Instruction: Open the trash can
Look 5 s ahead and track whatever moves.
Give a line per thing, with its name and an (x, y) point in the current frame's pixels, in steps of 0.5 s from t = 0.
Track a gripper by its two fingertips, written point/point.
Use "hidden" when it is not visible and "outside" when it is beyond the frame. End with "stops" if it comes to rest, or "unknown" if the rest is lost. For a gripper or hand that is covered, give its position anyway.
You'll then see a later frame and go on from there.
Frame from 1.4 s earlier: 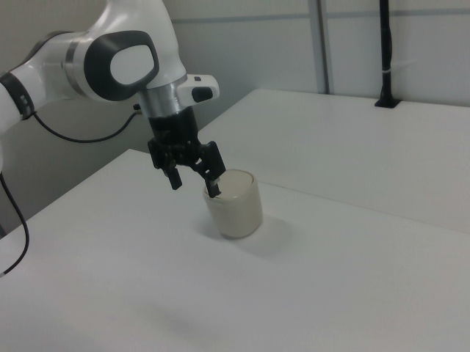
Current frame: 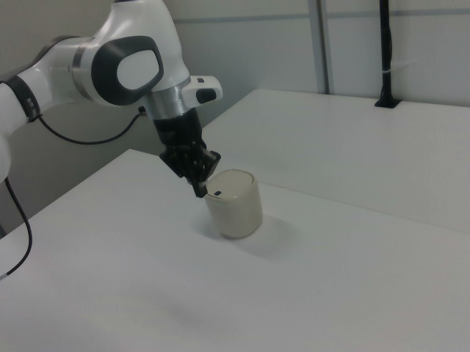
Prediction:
cream trash can lid: (230, 183) (230, 183) (230, 183) (230, 183) (230, 183) (230, 184) (229, 177) (231, 170) (233, 164) (235, 159) (235, 159)
gripper: (204, 195)/(203, 195) (217, 177)/(217, 177) (214, 183)/(213, 183) (223, 186)/(222, 186) (220, 188)/(220, 188) (220, 189)/(220, 189) (221, 178)/(220, 178) (204, 172)/(204, 172) (198, 196)/(197, 196) (209, 199)/(193, 197) (218, 197)/(185, 192)

